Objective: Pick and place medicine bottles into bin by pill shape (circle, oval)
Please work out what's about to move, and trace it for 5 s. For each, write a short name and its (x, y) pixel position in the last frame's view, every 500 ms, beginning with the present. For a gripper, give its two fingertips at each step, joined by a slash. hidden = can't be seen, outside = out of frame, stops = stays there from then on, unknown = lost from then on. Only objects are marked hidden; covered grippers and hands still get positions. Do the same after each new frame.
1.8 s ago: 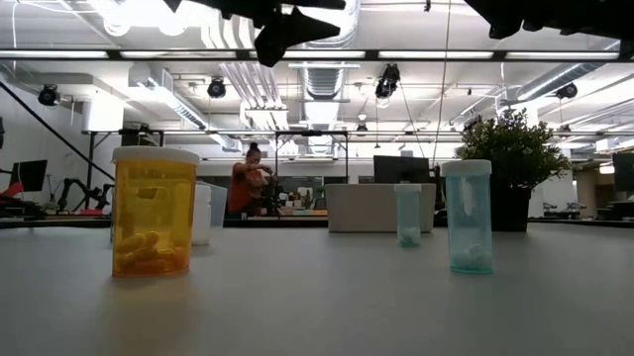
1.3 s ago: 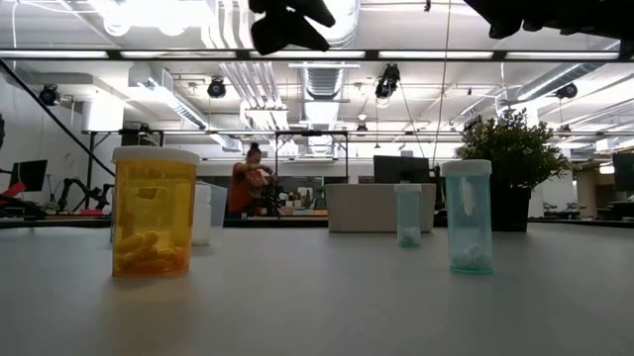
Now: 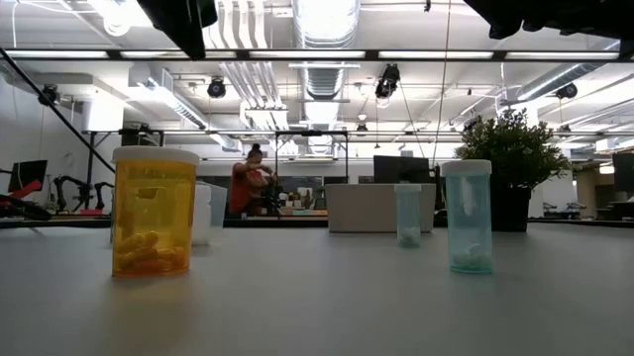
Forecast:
amber pill bottle with white cap: (154, 212) (154, 212) (154, 212) (154, 212) (154, 212) (154, 212) (154, 212) (154, 212) (154, 212) (154, 212) (177, 151)
robot's left gripper: (200, 58)/(189, 30) (177, 70)/(156, 18) (183, 100)/(152, 49) (71, 77)/outside (146, 107)/(88, 46) (162, 130)/(115, 88) (174, 147)/(133, 122) (181, 147)/(147, 126) (181, 171)/(149, 157) (177, 179)/(155, 174) (200, 128)/(183, 110)

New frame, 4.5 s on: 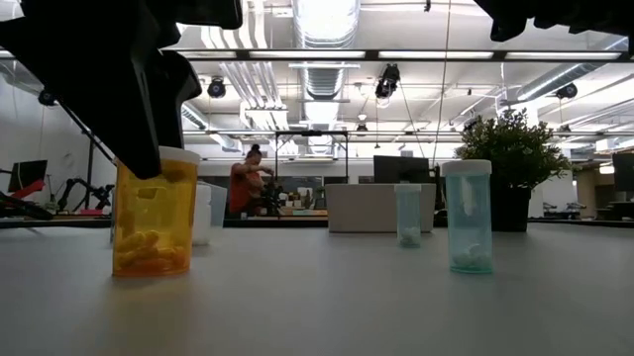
amber pill bottle with white cap: (154, 212) (177, 151) (263, 131) (302, 122) (329, 109) (354, 85) (369, 96) (371, 135) (363, 142) (346, 152) (324, 179)
robot's left gripper: (177, 179)/(155, 174) (200, 128)/(183, 110) (282, 100)/(274, 94) (306, 115)/(300, 120) (326, 94)/(323, 99) (344, 69)/(344, 69) (360, 88)/(362, 85) (360, 128)/(362, 127) (356, 130)/(358, 129) (339, 138)/(337, 137) (308, 161)/(303, 157)
robot's right gripper: outside outside (463, 44)/(456, 54) (454, 50)/(459, 55) (453, 18)/(460, 24) (453, 20)/(459, 24) (453, 31)/(459, 34) (452, 33)/(459, 37) (419, 59)/(425, 61) (396, 96)/(396, 100) (386, 102)/(384, 109)

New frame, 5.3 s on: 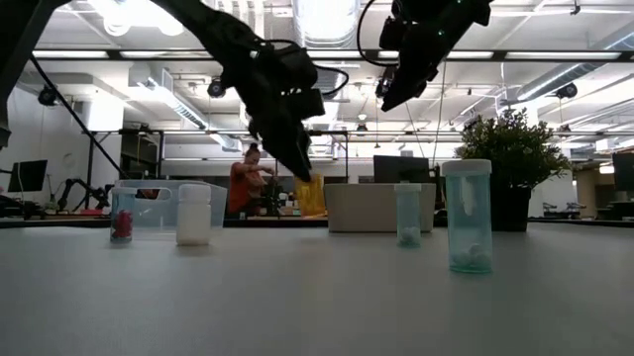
amber pill bottle with white cap: (310, 195) (303, 213) (303, 213) (303, 213) (303, 213) (303, 213) (303, 213) (313, 156) (362, 156) hidden hidden
robot's left gripper: (310, 180)/(305, 178) (305, 182)/(300, 183) (289, 111)/(284, 110) (270, 60)/(267, 60) (266, 58)/(263, 58) stops
robot's right gripper: (385, 101)/(383, 109) (372, 92)/(370, 101) (336, 125)/(337, 132) (308, 151)/(309, 156) (300, 180)/(302, 182) (300, 200)/(302, 200) (300, 199)/(301, 200) (307, 141)/(309, 146) (364, 142)/(372, 145) (371, 181)/(378, 181) (367, 193)/(374, 192)

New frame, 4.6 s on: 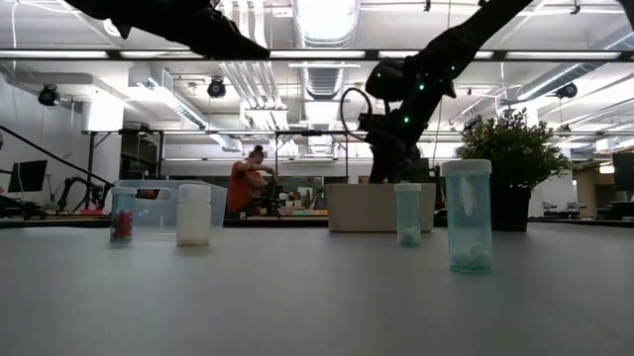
small blue bottle with red pills: (122, 216) (122, 216) (122, 216) (122, 216) (122, 216) (122, 216) (122, 216) (122, 216) (122, 216) (123, 214) (146, 190)
robot's left gripper: (267, 53)/(265, 54) (267, 53)/(265, 54) (267, 53)/(266, 54) (266, 56)/(266, 51) (276, 45)/(276, 34) (264, 87)/(256, 71) (207, 147)/(184, 135) (140, 166)/(112, 160) (139, 190)/(112, 193) (134, 192)/(119, 193) (142, 183)/(131, 184)
robot's right gripper: (370, 187)/(376, 186) (367, 193)/(375, 191) (367, 175)/(376, 175) (361, 116)/(366, 119) (374, 77)/(376, 82) (373, 72)/(375, 78) (374, 67)/(373, 74) (374, 68)/(374, 75) stops

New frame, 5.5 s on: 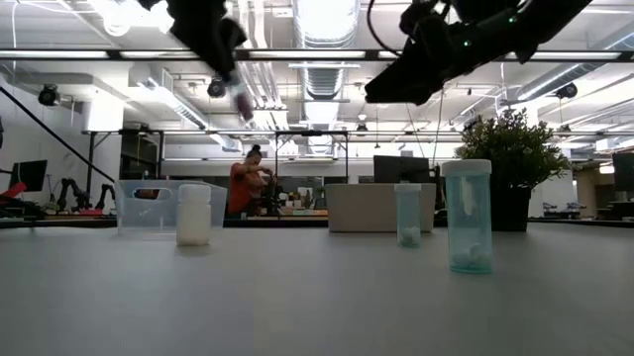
small blue bottle with red pills: (239, 96) (286, 100) (314, 102) (315, 102) (319, 110) (327, 114) (328, 95) (329, 87) (329, 87) (322, 116) (324, 113)
robot's left gripper: (235, 85)/(230, 82) (285, 77)/(280, 76) (306, 88)/(303, 90) (306, 85)/(302, 87) (306, 81)/(300, 84) (305, 75)/(302, 76) (316, 76)/(319, 73) (331, 77)/(334, 73) (331, 76)/(333, 74) (323, 106)/(325, 105) (325, 105)/(326, 104)
robot's right gripper: (364, 90)/(365, 99) (320, 80)/(320, 92) (311, 107)/(310, 115) (311, 110)/(311, 114) (314, 118)/(315, 120) (322, 119)/(323, 121) (322, 93)/(323, 96) (321, 88)/(322, 91) (321, 89)/(323, 93) (341, 100)/(346, 106) (324, 90)/(329, 97)

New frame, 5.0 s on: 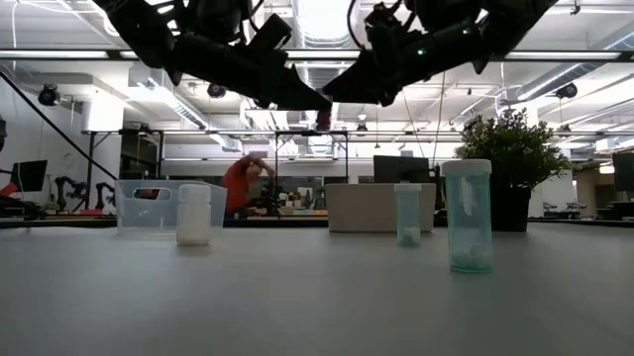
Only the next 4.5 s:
small blue bottle with red pills: (324, 113) (323, 113) (323, 113) (327, 122) (344, 147) (351, 179) hidden hidden hidden hidden
robot's left gripper: (325, 105)/(326, 104) (324, 105)/(326, 104) (324, 105)/(326, 105) (323, 107)/(327, 106) (317, 112)/(321, 111) (314, 101)/(318, 100) (313, 102)/(317, 102) (313, 101)/(317, 102) (313, 101)/(317, 102) (304, 114)/(304, 114)
robot's right gripper: (324, 90)/(329, 97) (318, 93)/(322, 98) (319, 95)/(322, 98) (320, 97)/(323, 100) (341, 132)/(345, 134) (341, 164)/(347, 166) (341, 182)/(348, 184) (342, 187)/(351, 188) (343, 161)/(353, 164) (358, 97)/(364, 101)

